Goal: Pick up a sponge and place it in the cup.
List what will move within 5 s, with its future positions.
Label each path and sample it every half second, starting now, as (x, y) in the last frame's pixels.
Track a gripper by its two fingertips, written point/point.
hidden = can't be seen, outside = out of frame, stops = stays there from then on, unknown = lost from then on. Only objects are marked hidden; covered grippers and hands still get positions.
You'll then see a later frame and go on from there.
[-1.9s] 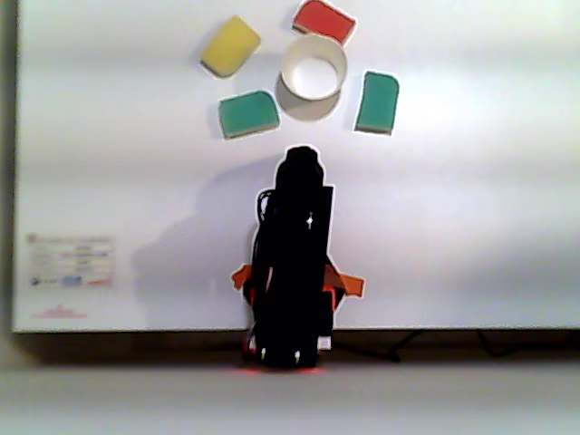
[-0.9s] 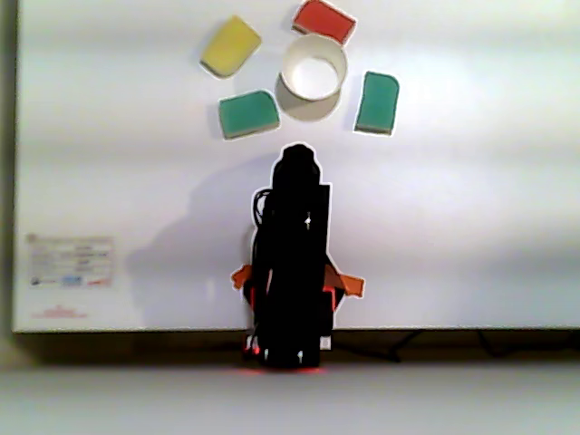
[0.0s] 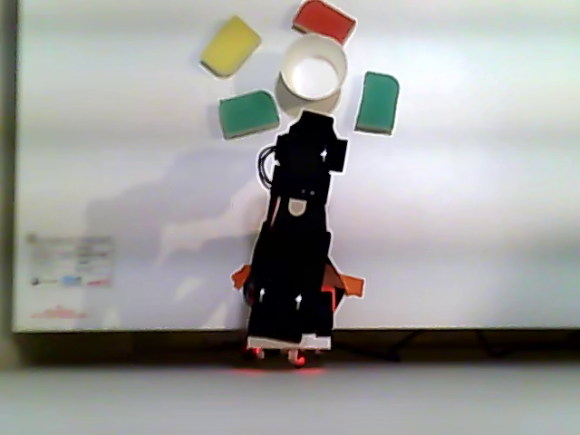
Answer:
green sponge: (377, 103) (377, 103) (377, 103) hidden (377, 103) (376, 103) (372, 101) hidden hidden (363, 62) (337, 57)
black robot gripper: (307, 138)/(317, 140) (334, 95)/(349, 99) (354, 87)/(381, 97) (368, 90)/(405, 108) (372, 91)/(410, 108) (355, 94)/(397, 105) (352, 92)/(387, 99) (359, 88)/(381, 93) (362, 85)/(382, 91) (354, 54)/(375, 60) (328, 51)/(349, 55)

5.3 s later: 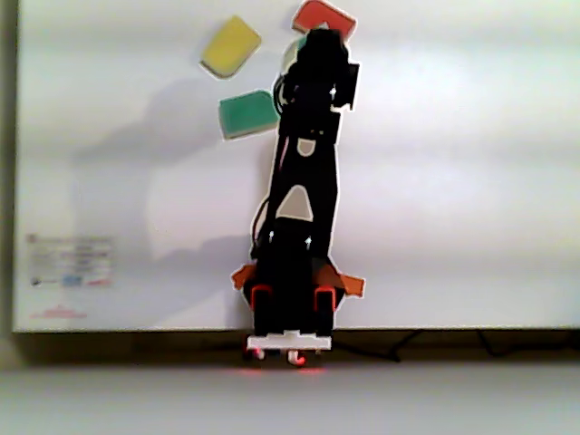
green sponge: (319, 53) hidden hidden hidden (316, 67) stops
black robot gripper: (310, 49)/(332, 52) (315, 55)/(341, 59) (307, 62)/(342, 67) (305, 76)/(331, 79) (301, 104)/(317, 106) (292, 152)/(302, 152) stops

